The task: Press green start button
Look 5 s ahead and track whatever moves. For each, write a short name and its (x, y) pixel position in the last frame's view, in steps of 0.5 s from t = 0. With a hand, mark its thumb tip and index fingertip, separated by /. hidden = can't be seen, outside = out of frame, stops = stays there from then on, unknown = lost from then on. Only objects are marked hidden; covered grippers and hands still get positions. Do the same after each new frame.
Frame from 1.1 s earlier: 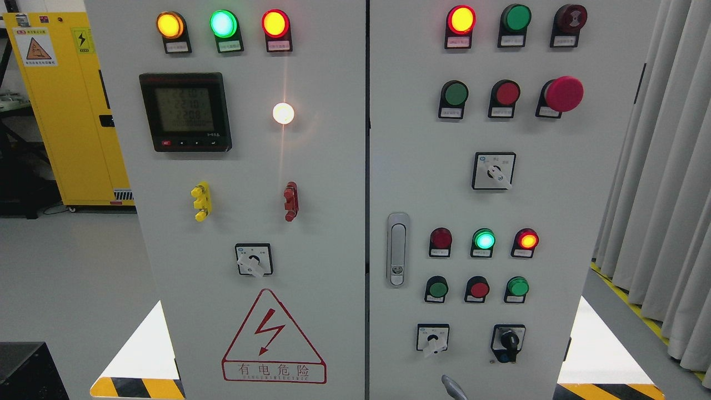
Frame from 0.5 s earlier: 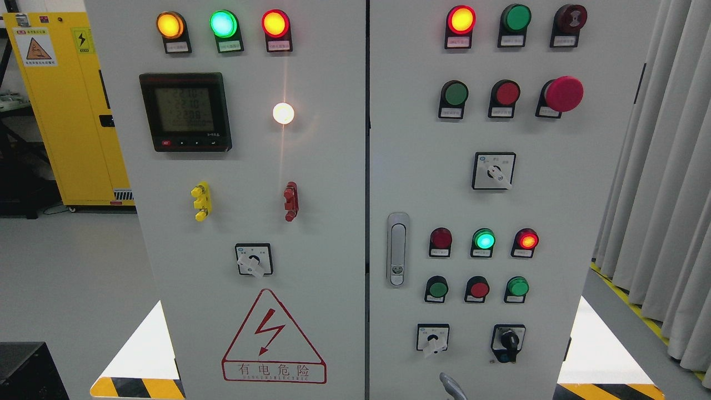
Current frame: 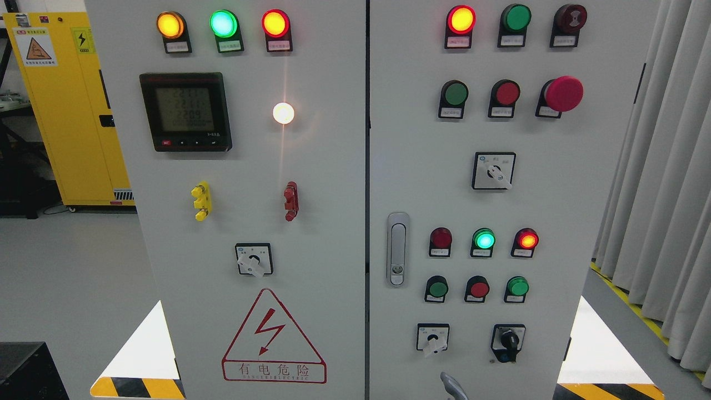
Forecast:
robot hand: (437, 399)/(442, 373) (431, 399)/(437, 372) (435, 399)/(444, 352) (450, 390)/(458, 329) (446, 376)/(449, 318) (441, 361)/(440, 307) (438, 349)/(433, 297) (437, 343)/(432, 293) (442, 340)/(435, 290) stops

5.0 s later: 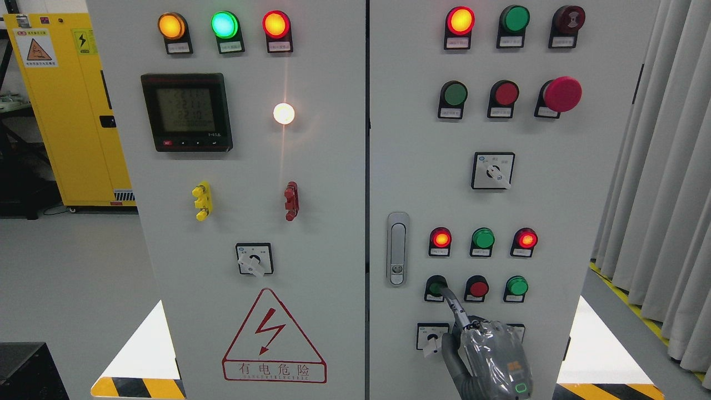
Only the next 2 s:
robot hand: (446, 336)/(439, 288) (445, 340)/(438, 290) (443, 343)/(439, 289) (436, 361)/(442, 305) (439, 371)/(444, 311)

